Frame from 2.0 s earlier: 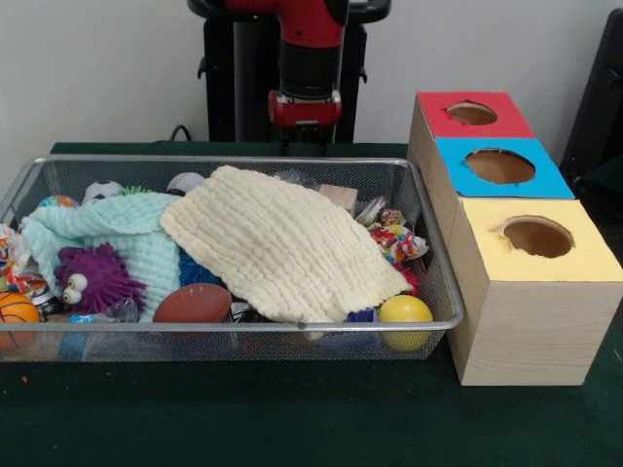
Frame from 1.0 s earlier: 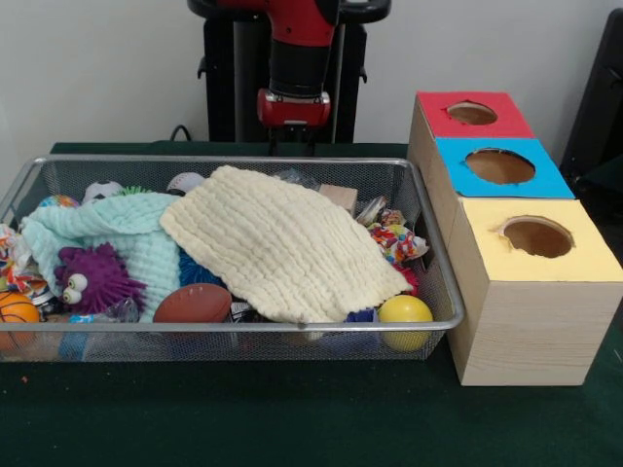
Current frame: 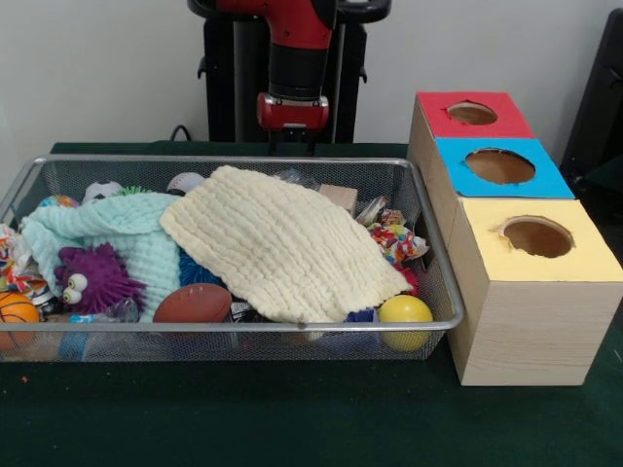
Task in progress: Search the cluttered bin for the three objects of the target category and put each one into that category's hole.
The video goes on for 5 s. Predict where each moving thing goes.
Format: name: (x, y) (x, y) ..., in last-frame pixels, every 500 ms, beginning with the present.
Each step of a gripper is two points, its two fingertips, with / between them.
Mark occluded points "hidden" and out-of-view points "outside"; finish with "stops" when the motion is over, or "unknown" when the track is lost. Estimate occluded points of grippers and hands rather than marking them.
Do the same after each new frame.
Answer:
gripper: (300, 171)/(276, 171) (300, 171)/(276, 171) (293, 172)/(292, 172) (293, 172)/(293, 172) (293, 172)/(293, 172) (293, 171)/(293, 171) (289, 166)/(289, 166) (280, 156)/(280, 156) (289, 134)/(289, 134) (297, 145)/(297, 145) (305, 155)/(305, 155)

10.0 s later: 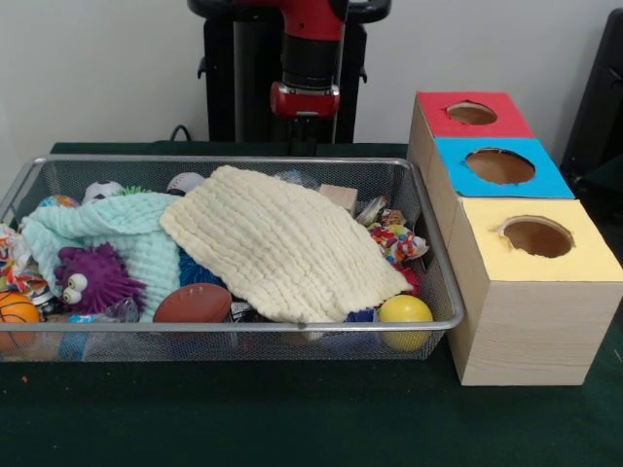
gripper: (302, 157)/(300, 157) (305, 156)/(282, 156) (305, 156)/(282, 156) (306, 156)/(282, 156) (309, 160)/(286, 160) (311, 171)/(286, 170) (312, 177)/(287, 176) (311, 177)/(289, 176) (309, 179)/(309, 179) stops

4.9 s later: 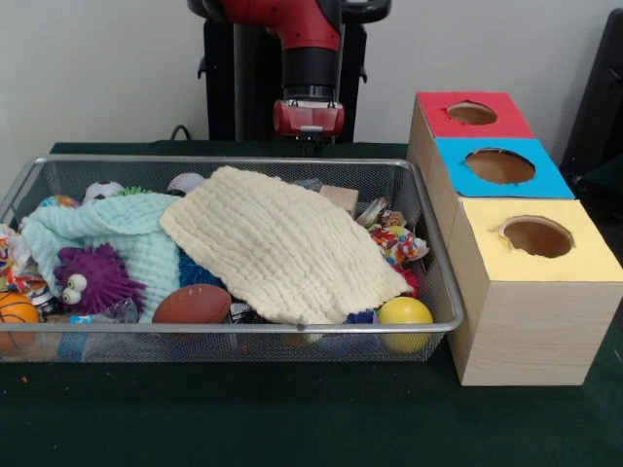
gripper: (309, 180)/(309, 180) (308, 178)/(308, 178) (308, 178)/(308, 178) (308, 178)/(308, 178) (307, 172)/(307, 172) (315, 150)/(315, 150) (325, 133)/(325, 133) (322, 152)/(322, 152) (319, 174)/(319, 174) stops

